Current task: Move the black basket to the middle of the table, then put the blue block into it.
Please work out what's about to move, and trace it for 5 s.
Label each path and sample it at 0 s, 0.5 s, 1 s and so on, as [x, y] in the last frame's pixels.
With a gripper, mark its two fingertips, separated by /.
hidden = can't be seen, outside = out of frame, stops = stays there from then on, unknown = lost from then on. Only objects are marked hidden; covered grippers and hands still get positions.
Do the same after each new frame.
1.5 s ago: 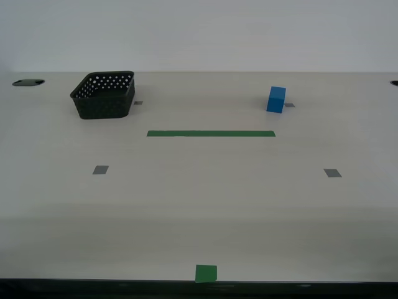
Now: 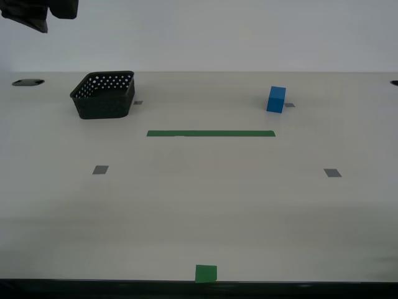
black perforated basket: [104, 95] [104, 95] [104, 95] [104, 95] [111, 62] [155, 53] [206, 92] [201, 113] [200, 129] stops
left gripper: [44, 33]/[47, 32] [64, 66]/[76, 65] [72, 91]/[88, 89] [78, 96]/[85, 95] [83, 59]/[86, 57] [124, 44]/[128, 43] [175, 82]/[179, 81] [172, 103]/[180, 102] [158, 81]/[172, 80] [122, 45]/[128, 45] [93, 57]/[96, 56]

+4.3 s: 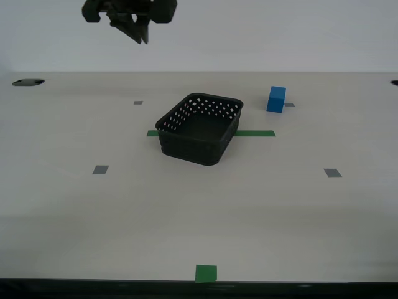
blue block: [276, 100] [276, 100] [276, 100] [276, 100] [275, 88] [257, 84] [229, 87] [202, 91] [198, 130] stops
left gripper: [140, 44]/[147, 44] [93, 47]/[96, 47] [93, 73]/[96, 73] [95, 84]/[98, 83] [97, 83]/[100, 82] stops
right gripper: outside [295, 44]/[304, 47] [275, 63]/[299, 68] [265, 93]/[292, 98] [263, 94]/[285, 96] [246, 90]/[268, 87] [219, 95]/[244, 87] [192, 100]/[221, 87] [187, 102]/[218, 95] [257, 80]/[285, 81] [275, 77]/[303, 80]

